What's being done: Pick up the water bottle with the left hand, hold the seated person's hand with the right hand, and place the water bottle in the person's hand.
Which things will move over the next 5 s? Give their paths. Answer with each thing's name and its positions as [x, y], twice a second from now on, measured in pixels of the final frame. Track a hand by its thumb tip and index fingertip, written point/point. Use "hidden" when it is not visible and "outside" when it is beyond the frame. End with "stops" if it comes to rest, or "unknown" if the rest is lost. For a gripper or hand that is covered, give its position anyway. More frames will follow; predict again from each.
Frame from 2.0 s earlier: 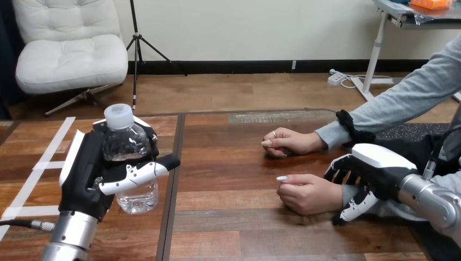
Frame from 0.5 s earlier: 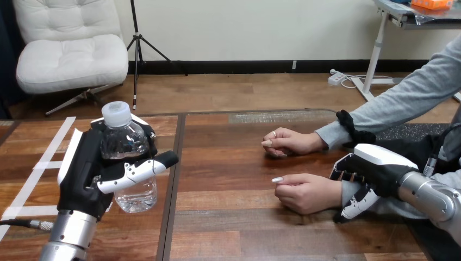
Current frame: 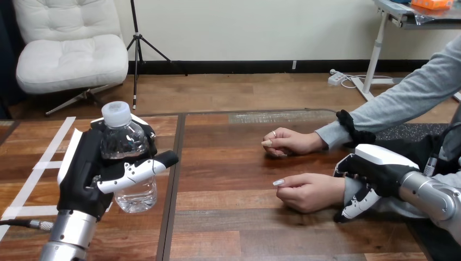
right robot hand: [336, 218]/[336, 176] [336, 217]/[337, 174] [336, 217]/[337, 173] [337, 216]/[338, 172] [339, 213]/[339, 169] [340, 211]/[341, 168] stops
person's left hand: [274, 183]/[279, 195] [275, 179]/[279, 192] [274, 178]/[278, 191] [275, 175]/[279, 188] [277, 170]/[281, 184] [279, 168]/[282, 182] [280, 165]/[284, 180] [281, 164]/[285, 180] [280, 167]/[284, 181] [280, 166]/[284, 181] [280, 165]/[277, 178]

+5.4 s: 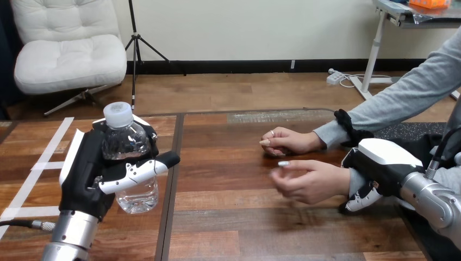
clear plastic water bottle: [129, 161] [131, 161] [133, 161] [135, 162] [136, 162] [138, 162] [149, 162] [165, 159] [178, 153] [192, 152] [205, 152]
left robot hand: [177, 157]/[155, 136] [179, 158]/[157, 136] [181, 158]/[159, 137] [183, 159]/[161, 137] [184, 159]/[163, 137] [186, 159]/[164, 138] [197, 160]/[175, 138] [211, 157]/[190, 135] [223, 153]/[203, 131] [237, 153]/[218, 131] [249, 154]/[230, 132]
right robot hand: [341, 209]/[342, 167] [339, 206]/[340, 163] [337, 203]/[339, 160] [335, 201]/[336, 157] [332, 199]/[333, 156] [328, 198]/[330, 154] [324, 195]/[326, 151] [322, 195]/[324, 150] [321, 196]/[322, 151] stops
person's left hand: [279, 164]/[272, 176] [279, 159]/[273, 181] [278, 154]/[273, 186] [275, 152]/[270, 187] [270, 152]/[264, 185] [264, 152]/[258, 182] [260, 148]/[252, 180] [258, 148]/[251, 178] [257, 153]/[250, 180] [256, 156]/[251, 183] [255, 157]/[252, 184]

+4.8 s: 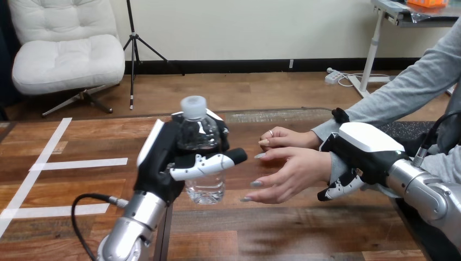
clear plastic water bottle: [200, 152] [212, 151] [224, 147] [231, 142] [235, 138] [241, 138] [246, 140] [251, 142] [255, 144] stops
left robot hand: [245, 154]/[226, 132] [255, 154]/[237, 132] [268, 149]/[249, 127] [274, 144]/[256, 123] [279, 140]/[261, 119] [286, 141]/[267, 119] [291, 144]/[273, 121] [296, 147]/[279, 124] [301, 150]/[283, 126] [302, 152]/[285, 128] [302, 154]/[285, 128]
right robot hand: [319, 196]/[321, 151] [317, 194]/[318, 149] [315, 193]/[317, 148] [313, 192]/[314, 147] [310, 191]/[312, 146] [306, 192]/[310, 145] stops
person's left hand: [255, 156]/[251, 184] [256, 157]/[252, 184] [253, 157]/[252, 184] [252, 158]/[253, 185] [250, 156]/[252, 182] [249, 156]/[251, 179] [248, 158]/[253, 179] [247, 160]/[255, 181] [245, 162]/[257, 182] stops

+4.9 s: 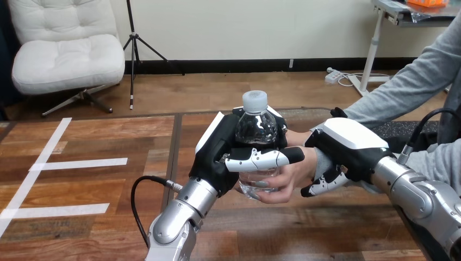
clear plastic water bottle: [257, 147] [258, 147] [258, 147] [259, 147] [260, 148] [263, 149] [266, 151] stops
left robot hand: [302, 154]/[285, 128] [303, 154]/[286, 129] [303, 154]/[286, 129] [304, 154]/[287, 130] [306, 155]/[289, 130] [308, 156]/[294, 129] [310, 158]/[297, 131] [311, 161]/[301, 132] [305, 151]/[306, 121] [289, 136]/[295, 103] [275, 126]/[280, 98]
right robot hand: [303, 192]/[307, 145] [303, 192]/[307, 145] [303, 193]/[307, 146] [303, 193]/[307, 146] [303, 194]/[308, 147] [306, 195]/[309, 148] [307, 196]/[309, 150] [308, 198]/[311, 151] stops
person's left hand: [245, 164]/[256, 184] [245, 164]/[256, 184] [245, 165]/[256, 184] [246, 165]/[256, 184] [246, 166]/[257, 184] [247, 167]/[259, 184] [249, 169]/[260, 186] [249, 171]/[262, 190] [250, 172]/[263, 191] [249, 171]/[262, 190] [249, 171]/[260, 190]

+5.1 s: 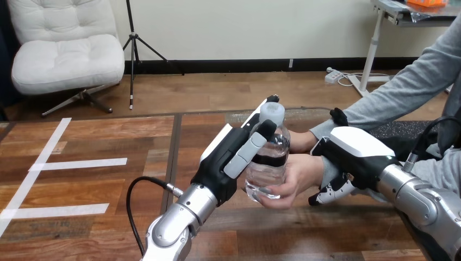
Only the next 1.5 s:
left robot hand: [272, 124]/[277, 97] [253, 119]/[261, 93] [234, 113]/[245, 89] [215, 108]/[230, 84]

